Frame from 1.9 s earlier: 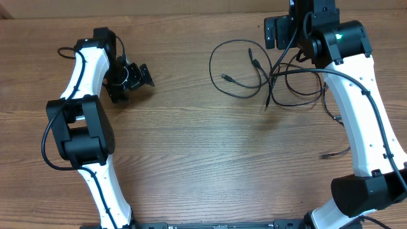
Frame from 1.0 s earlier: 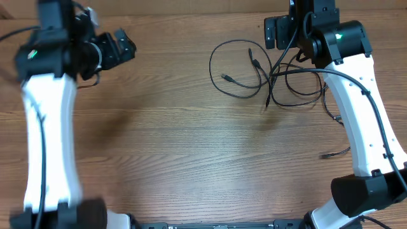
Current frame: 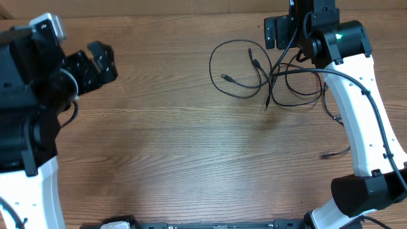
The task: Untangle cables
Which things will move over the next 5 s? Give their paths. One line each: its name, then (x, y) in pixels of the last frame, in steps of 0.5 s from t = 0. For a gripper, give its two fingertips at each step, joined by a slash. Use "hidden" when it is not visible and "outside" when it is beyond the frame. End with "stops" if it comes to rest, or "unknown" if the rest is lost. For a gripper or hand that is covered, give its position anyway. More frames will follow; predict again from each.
robot's left gripper: (70, 70)/(108, 54) (68, 84)/(108, 68) (87, 86)/(122, 72) (109, 106)/(139, 97) (120, 132)/(146, 124) (119, 145)/(145, 136) (108, 136)/(140, 132) stops

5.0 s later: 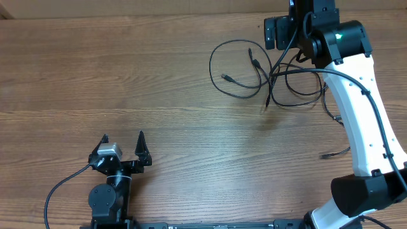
robot's right gripper: (270, 31)/(307, 24) (269, 31)/(306, 24) (286, 21)/(334, 13) (320, 62)/(376, 53) (350, 157)/(406, 144) (334, 185)/(382, 168) (311, 153)/(356, 135) (296, 137)/(338, 121) (296, 127)/(333, 117) (287, 131)/(320, 125) (288, 130)/(321, 125)

